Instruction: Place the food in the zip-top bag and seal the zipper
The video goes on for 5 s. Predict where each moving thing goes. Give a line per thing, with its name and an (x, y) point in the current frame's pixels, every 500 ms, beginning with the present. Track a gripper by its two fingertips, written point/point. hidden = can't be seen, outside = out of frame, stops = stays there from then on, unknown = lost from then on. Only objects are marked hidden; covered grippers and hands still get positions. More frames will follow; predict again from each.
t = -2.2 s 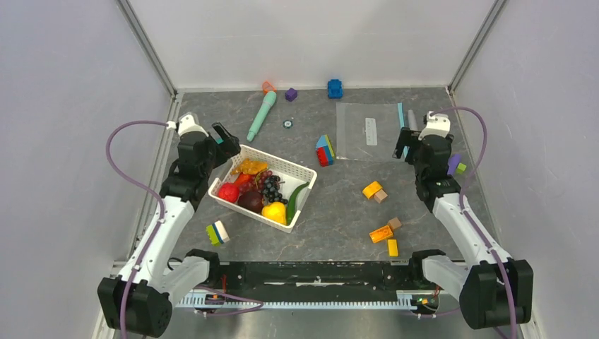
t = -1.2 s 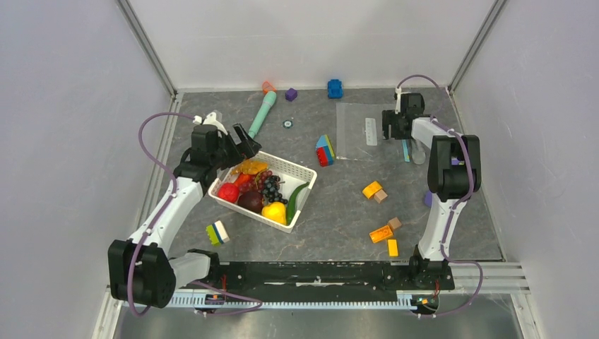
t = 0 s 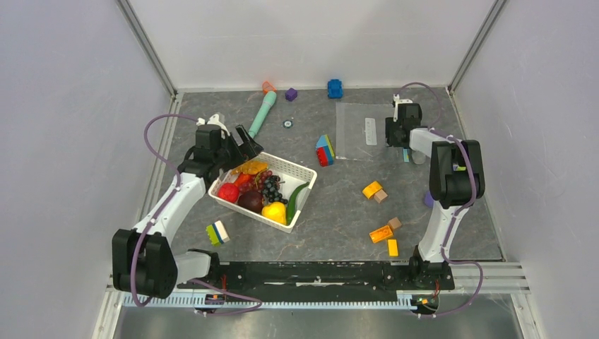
clear zip-top bag with blue zipper: (371, 132) (371, 132) (366, 134) (354, 137) (342, 139) (335, 145) (337, 150) (338, 161) (333, 174) (327, 184) (325, 188)
grey toy microphone: (416, 138) (418, 138) hidden (436, 135) stops
robot's left gripper: (241, 159)/(261, 148) (242, 159)/(262, 148) (243, 157)/(262, 146) (254, 151)/(274, 142) (320, 141)/(336, 136) (337, 143)/(345, 140) (341, 148)/(346, 147) (345, 154)/(345, 154) (342, 174)/(342, 174) (337, 186)/(337, 186) (337, 189)/(337, 189)
robot's right gripper: (391, 142)/(403, 142) (397, 144)/(413, 145) (397, 148)/(397, 148) (384, 144)/(384, 144) (349, 159)/(349, 159) (344, 159)/(344, 159) (346, 160)/(346, 160) (344, 163)/(349, 159) (355, 155)/(380, 145) (343, 135)/(367, 126) (338, 147)/(361, 139)

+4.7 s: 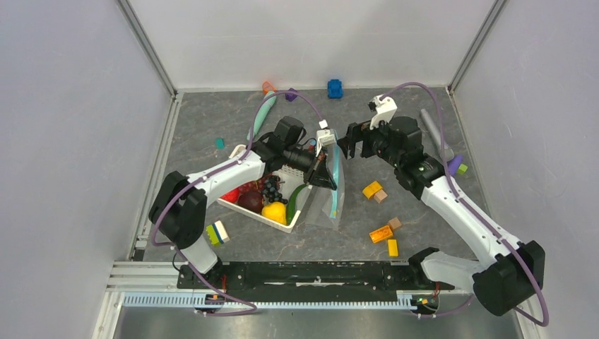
clear zip-top bag with blue zipper: (326, 187) (325, 188) (325, 188) (326, 188) (325, 188) (330, 186) (333, 183) (332, 177) (331, 172) stops
robot's left gripper: (336, 188)/(336, 188) (337, 189)/(337, 189) (338, 189)/(338, 189) (338, 188)/(338, 188) (338, 187)/(338, 187) (337, 182)/(340, 187) (324, 158)/(342, 168) (324, 152)/(345, 157) (313, 147)/(336, 149) (316, 152)/(340, 156) (314, 164)/(335, 171)
robot's right gripper: (338, 141)/(362, 132) (338, 150)/(361, 143) (332, 150)/(354, 143) (337, 153)/(350, 149) (335, 151)/(341, 150) (335, 150)/(335, 150) (341, 149)/(341, 149) (341, 144)/(341, 144) (344, 142)/(344, 142) (344, 143)/(344, 143) (353, 144)/(353, 144)

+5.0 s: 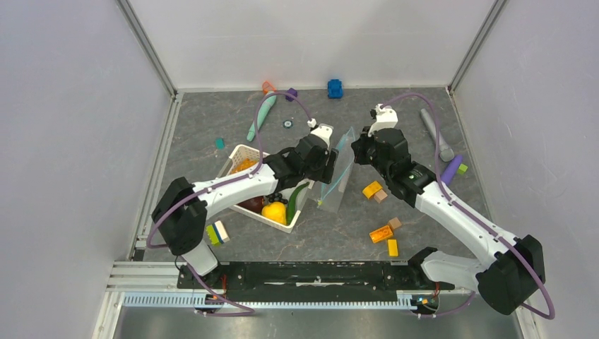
clear zip-top bag with blue zipper: (334, 172) (329, 172) (329, 170) (338, 153) (342, 137) (341, 134) (346, 134) (345, 137) (371, 130) (363, 148) (357, 154)
robot's left gripper: (313, 165)/(332, 171) (321, 163)/(321, 163) (324, 162)/(324, 162) (327, 152)/(327, 152) (332, 145)/(332, 145) (336, 141)/(336, 141) (321, 132)/(321, 132) (314, 133)/(316, 133) (333, 144)/(353, 150) (325, 146)/(347, 150) (318, 149)/(341, 150)
robot's right gripper: (353, 143)/(353, 143) (351, 146)/(351, 146) (341, 155)/(357, 153) (350, 157)/(356, 157) (351, 138)/(362, 139) (344, 131)/(353, 132) (381, 132)/(383, 132) (373, 137)/(373, 137) (375, 120)/(375, 120) (344, 136)/(344, 136) (336, 140)/(336, 140)

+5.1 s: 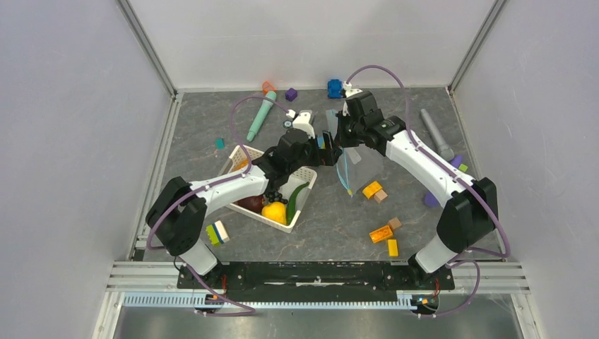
clear zip-top bag with blue zipper: (356, 155) (355, 157) (353, 149) (366, 150) (369, 155) (369, 157) (369, 157) (368, 157) (367, 156) (359, 157) (351, 160)
black grape bunch: (272, 189) (272, 189) (272, 189) (272, 189) (272, 189) (272, 189) (272, 189) (284, 176) (299, 158) (329, 149) (329, 147)
robot's left gripper: (318, 150)/(341, 151) (317, 152)/(317, 152) (314, 145)/(315, 145) (321, 156)/(337, 157) (325, 158)/(346, 161) (271, 170)/(296, 169) (261, 186)/(280, 184) (271, 185)/(271, 185) (294, 152)/(294, 152) (330, 142)/(330, 142) (327, 139)/(327, 139)
robot's right gripper: (336, 141)/(336, 141) (356, 143)/(356, 143) (381, 135)/(381, 135) (367, 136)/(367, 136) (363, 142)/(363, 142) (362, 144)/(362, 144) (362, 145)/(362, 145) (362, 145)/(362, 145) (358, 144)/(358, 144) (352, 144)/(352, 144) (340, 149)/(340, 149)

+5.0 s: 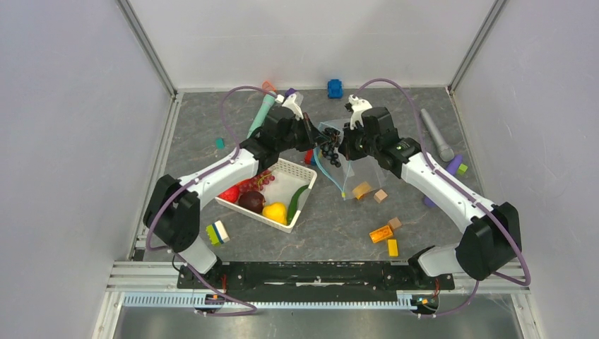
black grape bunch: (329, 147) (339, 164) (346, 166) (347, 167) (347, 167) (347, 167) (347, 167) (345, 166) (346, 164) (340, 162) (339, 161)
yellow pear: (274, 213) (274, 213) (274, 213) (274, 213) (275, 213) (276, 210) (294, 180) (324, 148) (330, 149) (341, 170) (347, 174)
robot's left gripper: (327, 139)/(327, 139) (323, 144)/(342, 139) (281, 160)/(305, 159) (257, 204)/(283, 205) (262, 212)/(287, 213) (267, 209)/(284, 209) (287, 170)/(303, 170) (313, 146)/(327, 146) (319, 146)/(334, 148) (321, 151)/(342, 155) (303, 151)/(327, 153)

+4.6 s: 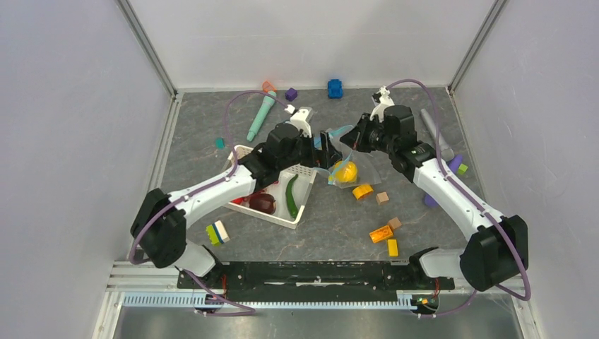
clear zip-top bag with blue zipper: (346, 158) (346, 157) (348, 153) (350, 147) (350, 141) stops
black grape bunch: (339, 162) (339, 161) (339, 156) (341, 152) stops
green cucumber: (291, 196) (291, 196) (291, 196) (291, 196) (291, 196) (291, 196) (291, 196) (291, 196) (291, 193) (290, 189) (282, 160)
robot's left gripper: (319, 151)/(341, 155) (302, 157)/(326, 159) (320, 156)/(320, 156) (334, 134)/(334, 134) (325, 137)/(349, 139) (287, 153)/(311, 159) (281, 182)/(297, 183) (284, 194)/(297, 194) (291, 193)/(295, 193) (289, 185)/(294, 185) (280, 144)/(285, 144)
robot's right gripper: (341, 138)/(341, 138) (343, 139)/(343, 139) (353, 143)/(353, 143) (377, 139)/(380, 139) (369, 134)/(369, 134) (365, 135)/(365, 135) stops

